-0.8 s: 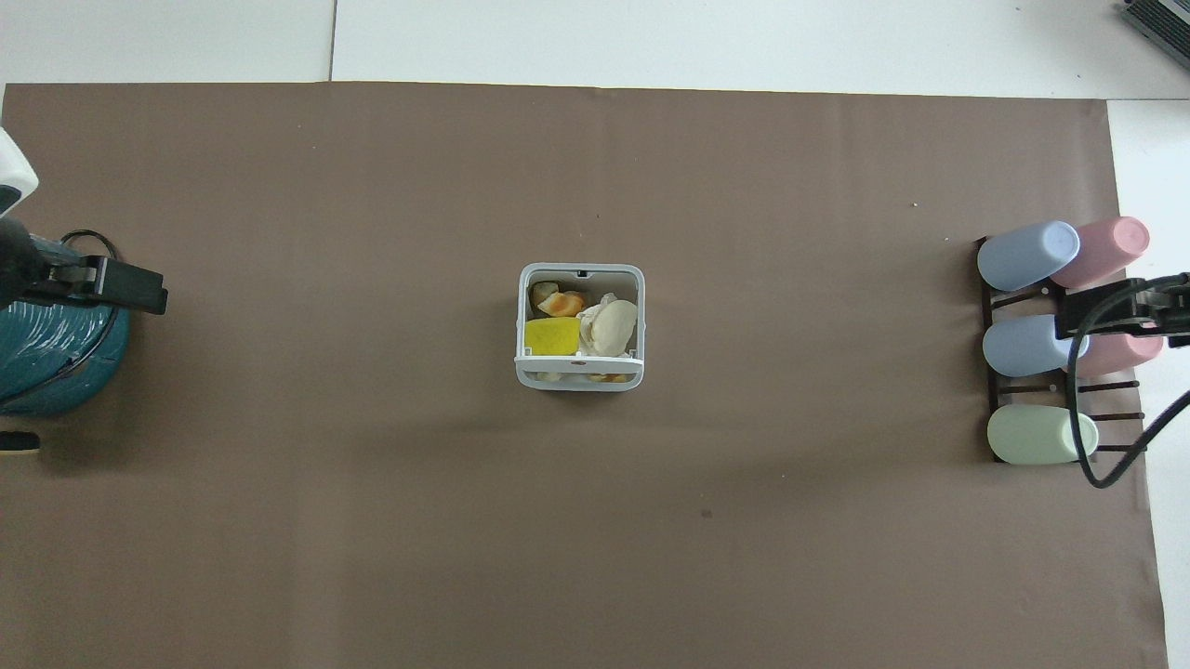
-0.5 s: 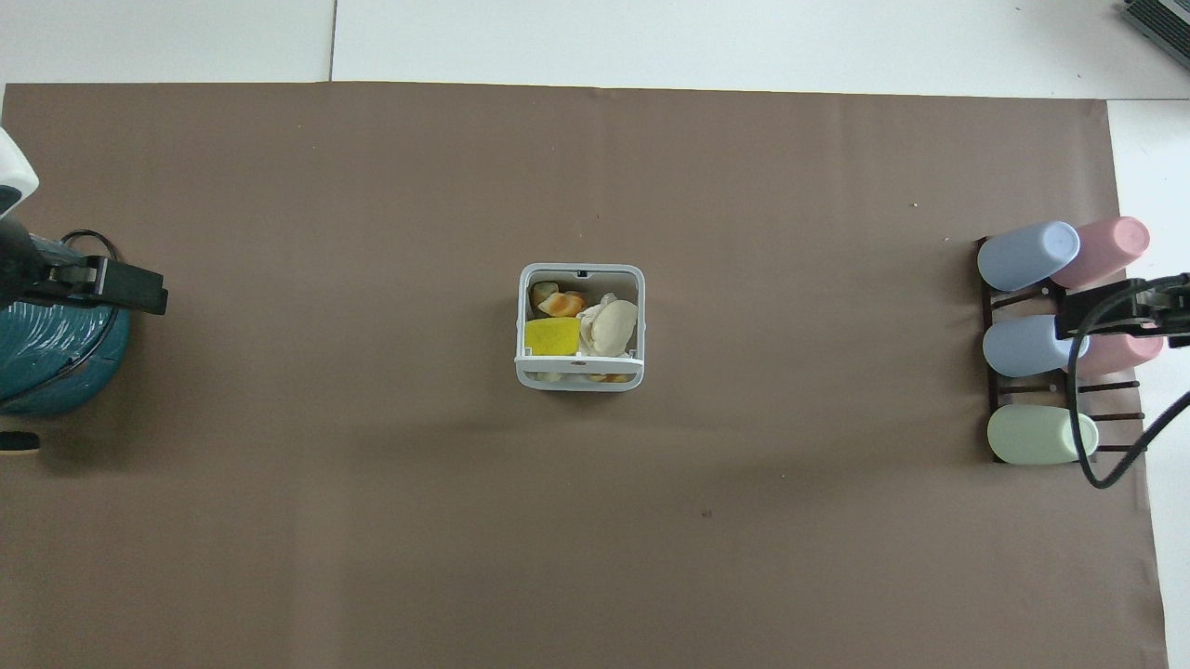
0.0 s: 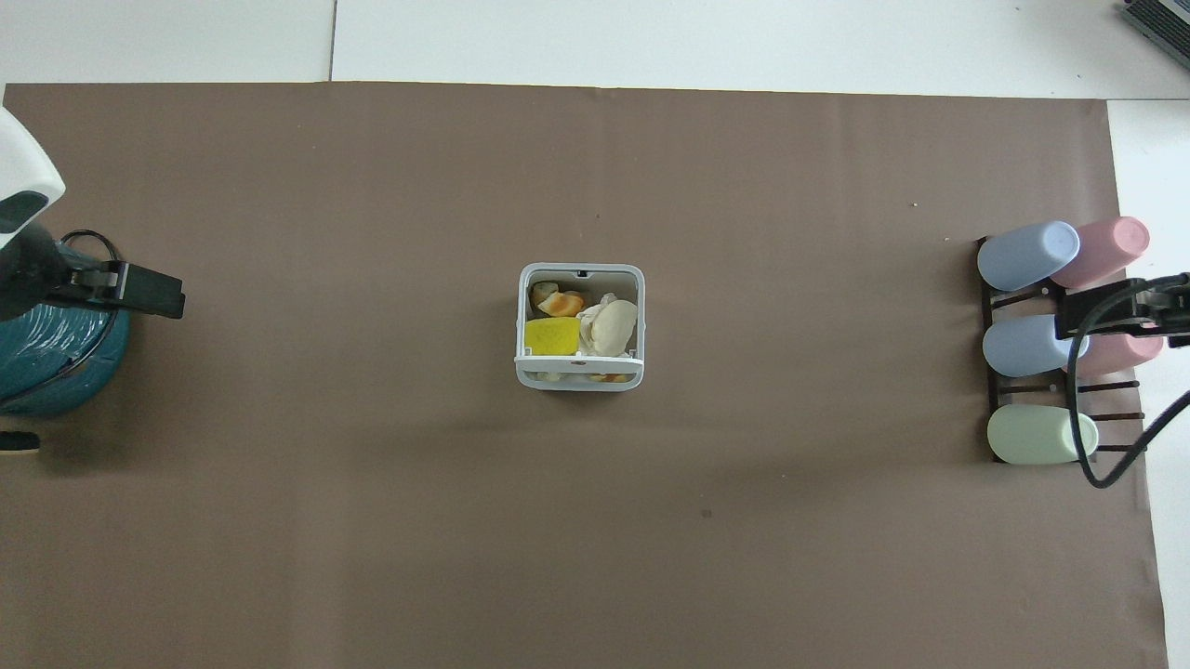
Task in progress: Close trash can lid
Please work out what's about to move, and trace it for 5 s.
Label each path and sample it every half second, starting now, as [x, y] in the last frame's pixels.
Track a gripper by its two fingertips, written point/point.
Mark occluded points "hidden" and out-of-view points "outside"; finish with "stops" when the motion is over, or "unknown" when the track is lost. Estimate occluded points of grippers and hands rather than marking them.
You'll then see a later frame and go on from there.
white trash can lid: [580, 366] [580, 366] [580, 366] [580, 366] [580, 366] [580, 352] [580, 327] stops
robot's left gripper: [171, 302]/[65, 293] [311, 343]/[220, 326] [413, 391]/[407, 390] [505, 410]/[504, 410] [574, 365]/[573, 365] [573, 313]/[572, 313] [567, 283]/[566, 283] [580, 276]/[578, 276] [569, 289]/[568, 289] [453, 321]/[452, 321] [344, 317]/[292, 314]

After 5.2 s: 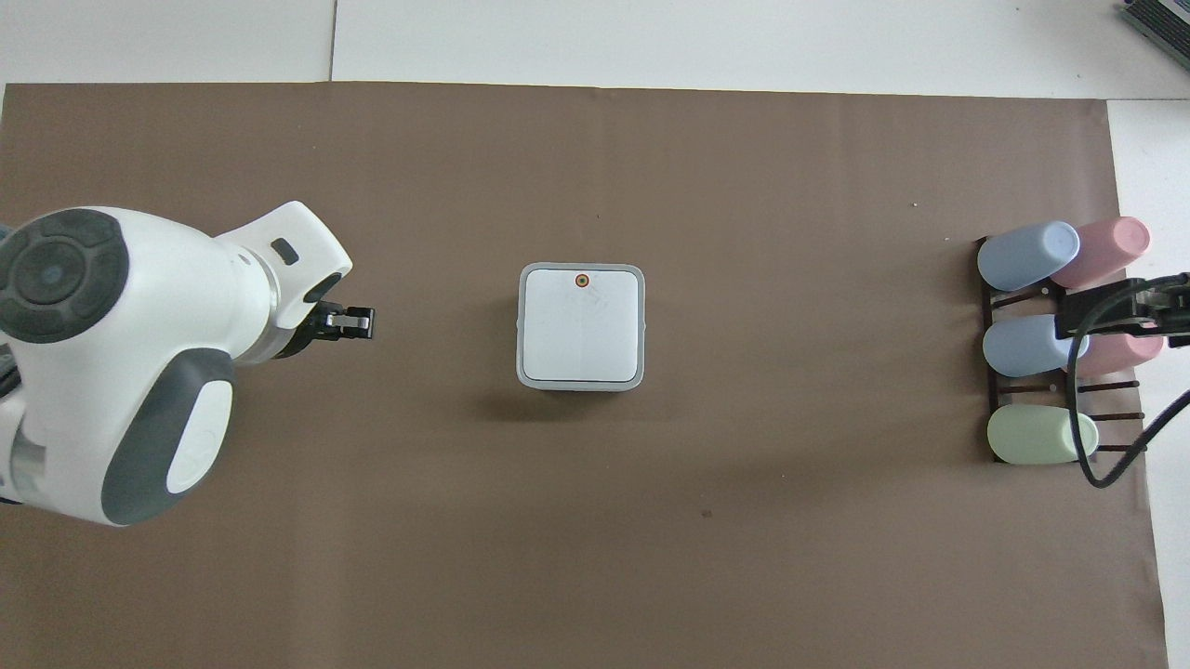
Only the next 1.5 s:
robot's left gripper: [291, 302]/[201, 297] [172, 269]/[64, 258] [95, 280]/outside [104, 299]/outside

